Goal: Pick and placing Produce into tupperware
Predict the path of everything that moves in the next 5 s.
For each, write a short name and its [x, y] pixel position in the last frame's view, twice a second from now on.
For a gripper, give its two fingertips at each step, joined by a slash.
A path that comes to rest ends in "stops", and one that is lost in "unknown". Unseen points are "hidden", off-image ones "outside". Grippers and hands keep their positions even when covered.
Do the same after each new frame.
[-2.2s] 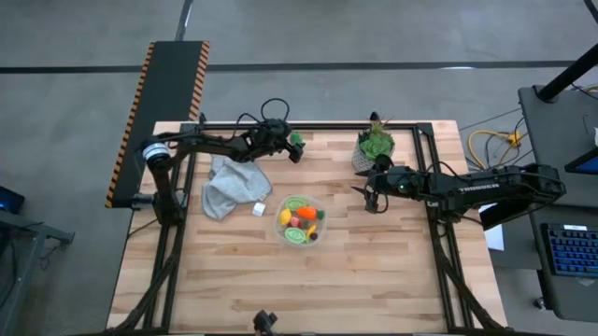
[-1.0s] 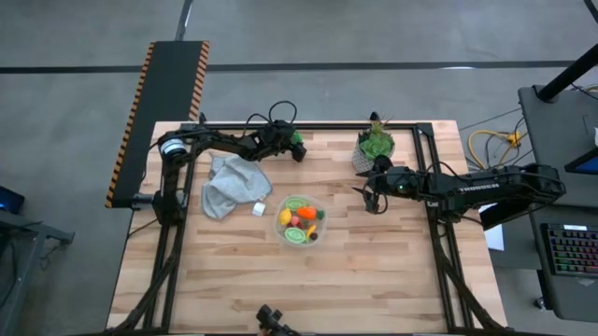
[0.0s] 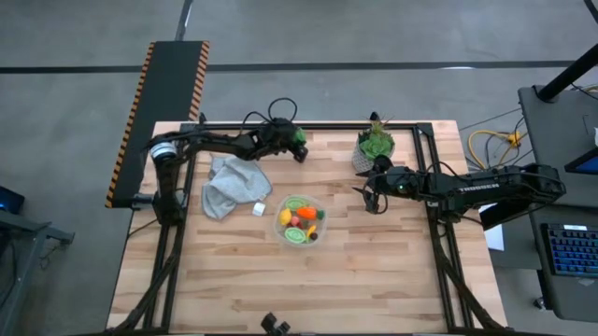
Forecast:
green oval toy vegetable: [297, 136] [299, 168] [299, 199] [298, 215] [300, 222] [302, 224] stops
robot's left gripper: [297, 134]/[303, 140] [303, 163]/[308, 171] [300, 192]/[303, 202] [298, 209]/[300, 219] [302, 221]/[305, 229] [300, 216]/[305, 226] [305, 214]/[309, 227] [310, 182]/[312, 201] [282, 167]/[285, 184] [272, 163]/[276, 180] [271, 163]/[276, 180]
robot's right gripper: [352, 187]/[355, 176] [352, 186]/[355, 175] [351, 184]/[355, 173] [351, 184]/[355, 173] [351, 184]/[355, 173] [352, 185]/[355, 174] [352, 185]/[355, 174] [345, 193]/[346, 180] [372, 198]/[370, 185] [387, 212]/[383, 199] [387, 220]/[382, 207]

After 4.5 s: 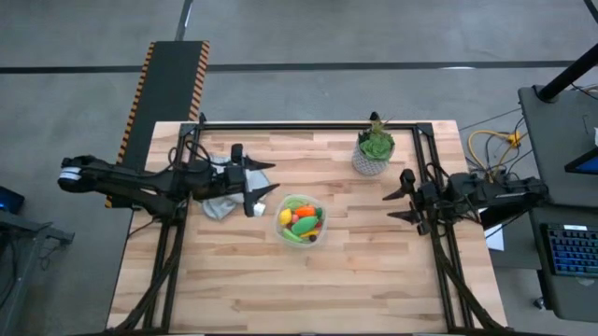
robot's left gripper: [272, 163]/[276, 180] [271, 163]/[276, 180] [271, 165]/[276, 181] [274, 183]/[275, 186] [247, 184]/[247, 184] [237, 190]/[237, 190] [235, 194]/[235, 194] [236, 201]/[236, 201] stops

